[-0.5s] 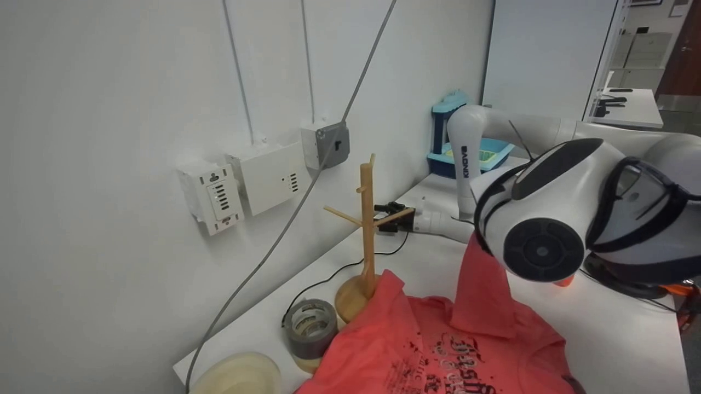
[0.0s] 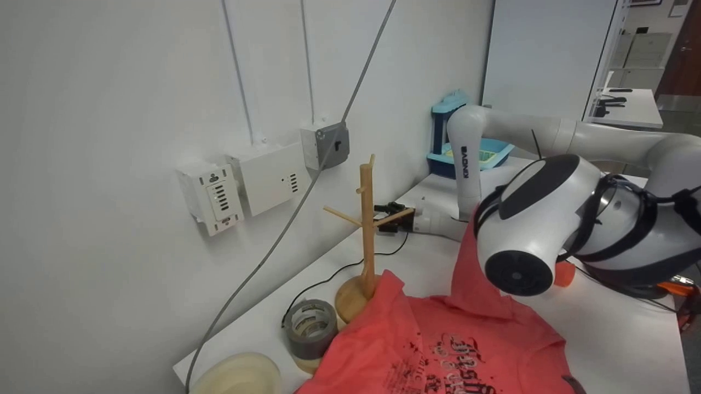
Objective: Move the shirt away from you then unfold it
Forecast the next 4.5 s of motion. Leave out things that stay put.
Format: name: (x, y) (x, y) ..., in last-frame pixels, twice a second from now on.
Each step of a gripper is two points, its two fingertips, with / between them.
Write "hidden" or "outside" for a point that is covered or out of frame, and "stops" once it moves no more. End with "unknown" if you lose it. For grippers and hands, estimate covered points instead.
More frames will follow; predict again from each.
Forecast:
gripper: (502, 181)/(501, 182) (518, 174)/(505, 185) (527, 177)/(495, 200) (517, 197)/(482, 217) (513, 203)/(476, 215) (504, 227)/(468, 236) (537, 294)/(501, 310) (545, 325)/(513, 356) (556, 336)/(526, 375) (571, 352)/outside

